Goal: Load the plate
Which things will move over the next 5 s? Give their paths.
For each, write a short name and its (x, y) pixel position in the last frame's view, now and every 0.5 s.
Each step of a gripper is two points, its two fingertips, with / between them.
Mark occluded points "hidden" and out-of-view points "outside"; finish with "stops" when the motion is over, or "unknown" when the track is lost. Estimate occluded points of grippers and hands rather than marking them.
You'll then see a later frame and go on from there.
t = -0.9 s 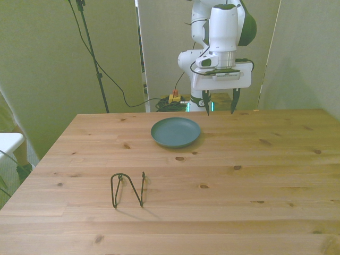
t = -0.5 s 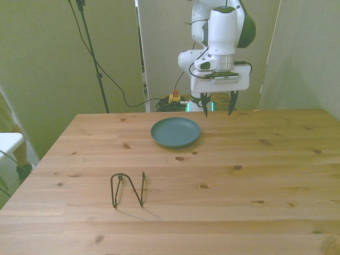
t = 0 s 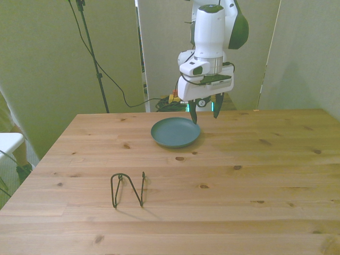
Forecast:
teal plate: (175, 132) (175, 132) (175, 132) (175, 132) (175, 132) (175, 132) (175, 132) (175, 132) (175, 132) (177, 132) (169, 124)
robot gripper: (195, 124)/(216, 118) (191, 129)/(206, 121) (174, 133)/(185, 122) (176, 142)/(183, 127) (177, 150)/(181, 133) (177, 150)/(181, 134) (178, 151)/(181, 135) (179, 151)/(181, 137) (179, 147)/(180, 142) (176, 142)/(176, 139) (165, 126)/(166, 123)

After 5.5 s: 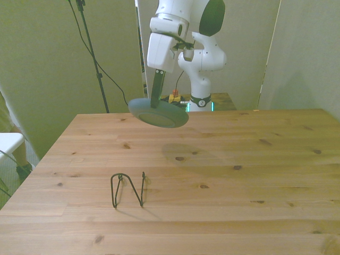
teal plate: (158, 113) (128, 108) (113, 120) (105, 134) (107, 144) (109, 152) (115, 158) (117, 161) (117, 162) (123, 169) (125, 171)
robot gripper: (154, 107)/(155, 105) (118, 96)/(121, 95) (105, 108)/(107, 106) (100, 125)/(102, 122) (106, 134)/(108, 131) (112, 142)/(113, 139) (121, 147)/(121, 145) (125, 151)/(125, 148) (125, 152)/(125, 150) (123, 151)/(126, 149) (138, 139)/(145, 135)

